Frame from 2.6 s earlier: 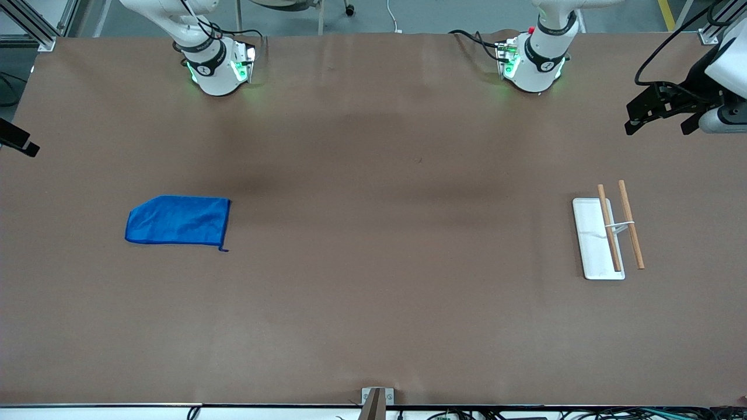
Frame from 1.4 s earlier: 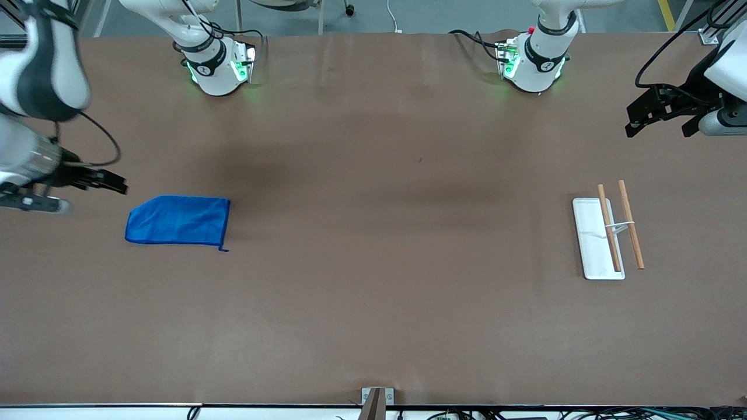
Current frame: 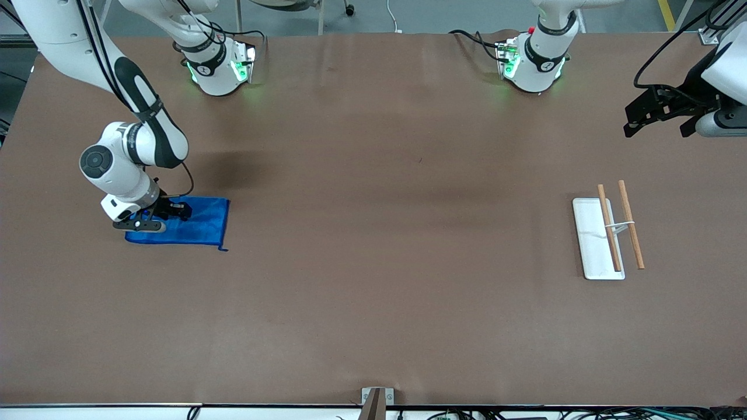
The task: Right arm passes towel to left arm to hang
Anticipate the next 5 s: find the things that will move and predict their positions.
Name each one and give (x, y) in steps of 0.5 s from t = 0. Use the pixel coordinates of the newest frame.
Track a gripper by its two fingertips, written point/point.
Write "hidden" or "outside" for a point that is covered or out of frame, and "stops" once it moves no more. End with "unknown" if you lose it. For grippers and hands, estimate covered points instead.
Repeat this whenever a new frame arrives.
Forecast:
blue towel: (180, 220) (187, 218) (182, 219) (236, 229) (318, 236) (378, 224) (413, 201) (422, 195) (425, 191) (429, 189) (431, 191)
robot's left gripper: (627, 133)/(679, 133) (628, 131)/(680, 132) (625, 133)/(676, 135) (577, 183)/(613, 193) (540, 213)/(555, 228) (499, 226)/(497, 240) (466, 224)/(456, 234) (452, 206)/(439, 215) (452, 198)/(438, 205) (452, 200)/(436, 203) (460, 202)/(445, 204)
robot's right gripper: (164, 216)/(183, 217) (176, 212)/(178, 213) (170, 209)/(172, 210) (221, 218)/(223, 218) (312, 226)/(314, 226) (381, 212)/(382, 212) (411, 193)/(412, 193) (419, 187)/(420, 187) (422, 184)/(423, 185) stops

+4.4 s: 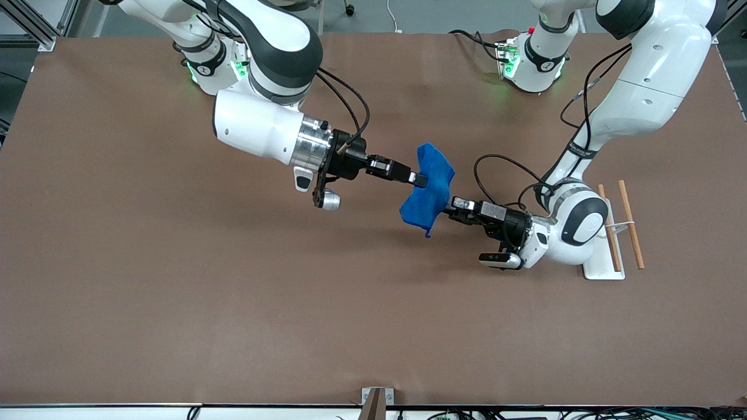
blue towel: (428, 189) (431, 190) (434, 192) (439, 194) (482, 216) (523, 231) (535, 220) (559, 220) (584, 219) (607, 220) (623, 226)
robot's left gripper: (452, 201)/(437, 204) (457, 202)/(442, 204) (457, 202)/(452, 203) (458, 204)/(457, 204) (488, 210)/(488, 210) (529, 214)/(529, 214) (571, 210)/(572, 209) (591, 203)/(592, 202) (623, 200)/(623, 199) (654, 207)/(655, 207) (680, 220)/(680, 220)
robot's right gripper: (425, 182)/(426, 182) (425, 182)/(426, 183) (425, 182)/(426, 183) (424, 183)/(426, 183) (384, 192)/(402, 193) (261, 211)/(291, 212) (118, 205)/(154, 216) outside/(39, 168) outside/(19, 152) outside/(34, 143) outside/(37, 146)

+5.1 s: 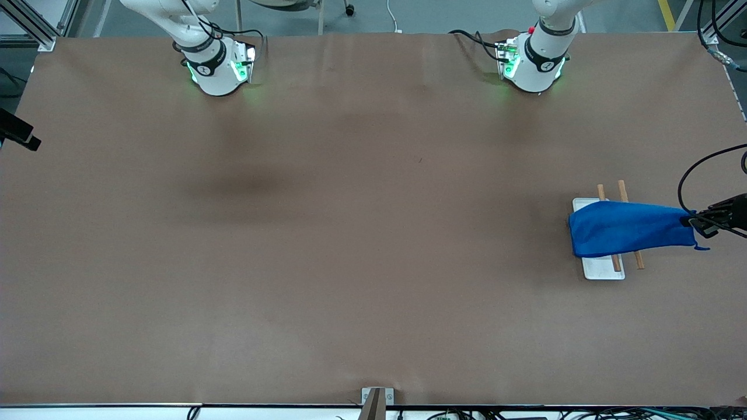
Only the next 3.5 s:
blue towel: (627, 228) (633, 227) (620, 226) (609, 226) stops
robot's left gripper: (683, 222)/(683, 222) (694, 222)/(695, 222) (694, 221)/(700, 218) (696, 231)/(722, 218) (700, 220)/(740, 212) (686, 177)/(735, 173) (642, 144)/(695, 143) (626, 122)/(679, 122)

